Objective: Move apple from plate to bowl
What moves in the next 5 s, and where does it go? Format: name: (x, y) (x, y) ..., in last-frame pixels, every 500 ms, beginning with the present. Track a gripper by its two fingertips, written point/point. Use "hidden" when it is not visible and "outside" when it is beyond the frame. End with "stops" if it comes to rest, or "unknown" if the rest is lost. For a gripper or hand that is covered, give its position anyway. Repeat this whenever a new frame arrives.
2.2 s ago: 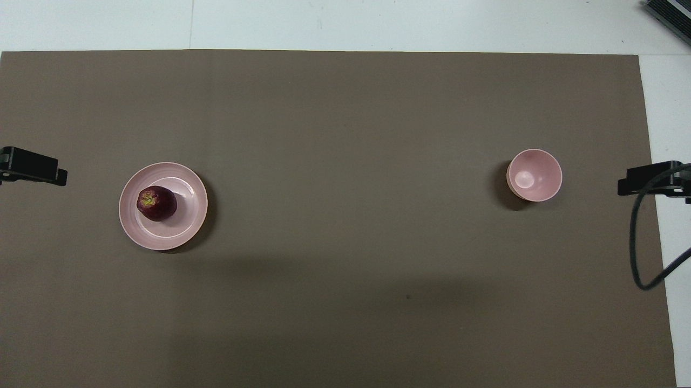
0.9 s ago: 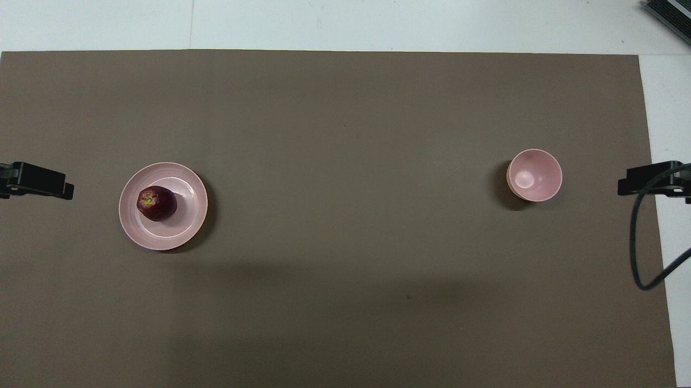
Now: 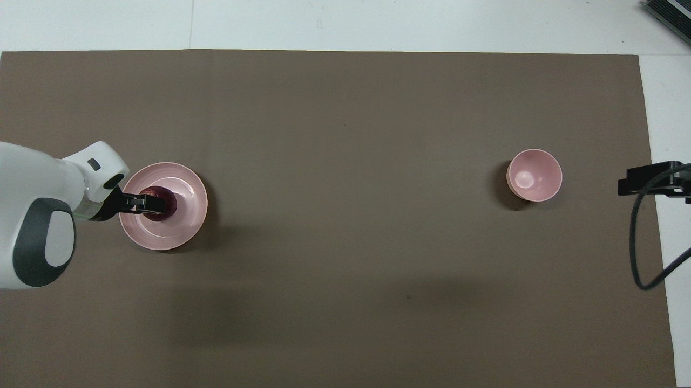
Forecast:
dark red apple: (157, 203) (157, 203) (158, 207) (150, 205) (117, 176) (86, 188) (72, 210) (89, 218) (130, 222) (158, 224) (166, 236)
robot's left gripper: (160, 207)/(118, 207) (176, 201)/(137, 200) (176, 211)/(145, 210) (170, 212)/(138, 211) (138, 174)/(101, 173) (106, 182)/(63, 179) (90, 220)/(49, 209) (110, 230)/(70, 217) (156, 228)/(115, 222) (182, 224)/(142, 222) (186, 236)/(145, 241)

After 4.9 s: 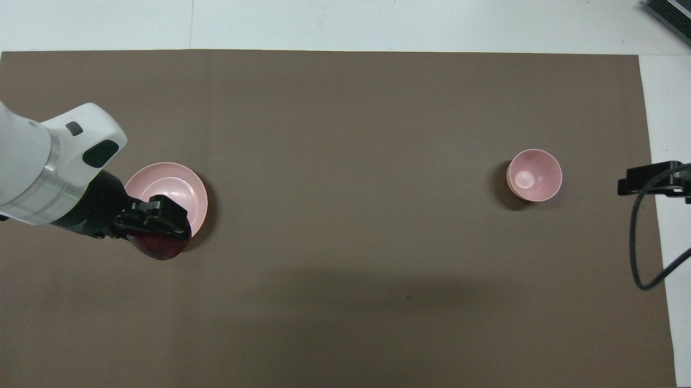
dark red apple: (159, 232) (196, 253) (247, 274) (288, 254) (320, 221) (345, 211) (346, 211) (348, 212) (354, 211) (361, 204) (364, 196)
robot's left gripper: (184, 233)/(143, 237) (222, 247)/(181, 263) (270, 264)/(231, 286) (310, 239)/(279, 274) (339, 196)/(319, 240) (361, 190)/(345, 233) (362, 190)/(346, 234) (363, 192)/(347, 235) (368, 191)/(352, 235) (375, 182)/(362, 230) (377, 171)/(364, 221)
robot's right gripper: (688, 198)/(625, 189) (688, 198)/(625, 189) (688, 198)/(625, 189) (688, 198)/(625, 189) (688, 198)/(625, 189) (688, 198)/(625, 189) (669, 197)/(608, 190) (575, 207)/(525, 205) (483, 218)/(447, 216) (427, 216)/(401, 211) (408, 211)/(393, 208)

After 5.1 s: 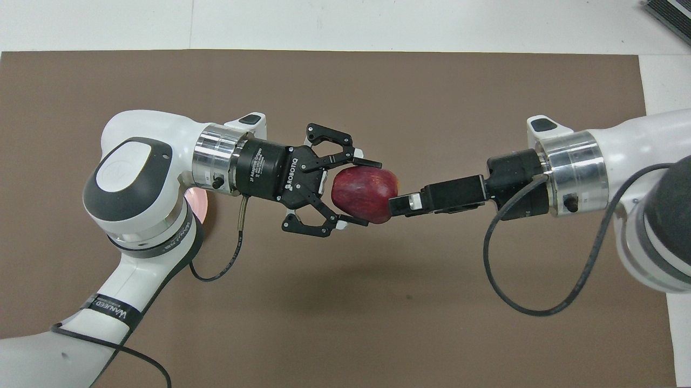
dark red apple: (365, 194) (386, 207) (393, 210) (394, 210) (393, 211) (401, 209) (433, 210) (486, 206) (548, 198) (568, 188) (556, 176)
robot's left gripper: (380, 169)/(368, 220) (404, 181)/(390, 233) (412, 184)/(398, 236) (412, 184)/(398, 236) (404, 171)/(387, 238) (384, 173)/(361, 238) (360, 194)/(329, 247) (331, 204)/(295, 245) (306, 206)/(265, 237) (298, 205)/(256, 235) (296, 204)/(255, 234)
robot's right gripper: (406, 210)/(393, 207) (402, 209)/(391, 207) (399, 204)/(390, 201) (398, 204)/(390, 201) (396, 205)/(387, 203) (403, 203)/(394, 201) (439, 203)/(422, 204) (493, 199)/(469, 203) (564, 190)/(533, 201) (578, 173)/(549, 189) (568, 166)/(542, 183)

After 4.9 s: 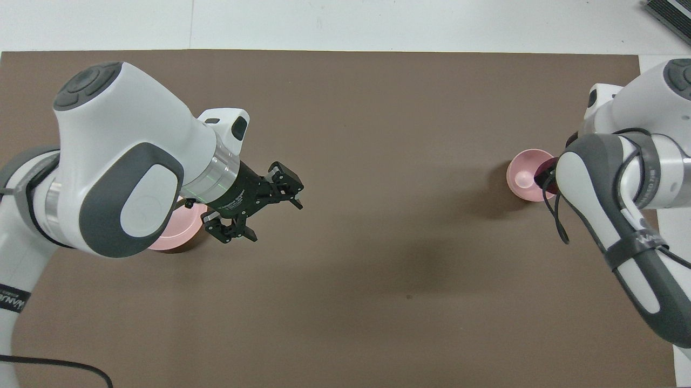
dark red apple: (557, 176) (552, 175) (540, 174) (532, 170) stops
robot's left gripper: (297, 205)/(256, 234) (278, 200)/(234, 226) (252, 192)/(203, 211) (241, 191)/(192, 209) (238, 191)/(188, 209) (216, 181)/(167, 202) (195, 174)/(147, 198) (152, 168)/(97, 182) (107, 201)/(45, 202) (91, 212)/(28, 211) (91, 212)/(28, 211)
robot's right gripper: (568, 166)/(541, 183) (564, 165)/(538, 183) (552, 163)/(527, 180) (552, 153)/(521, 175) (569, 134)/(526, 144) (631, 152)/(576, 159) (665, 148)/(605, 154) stops

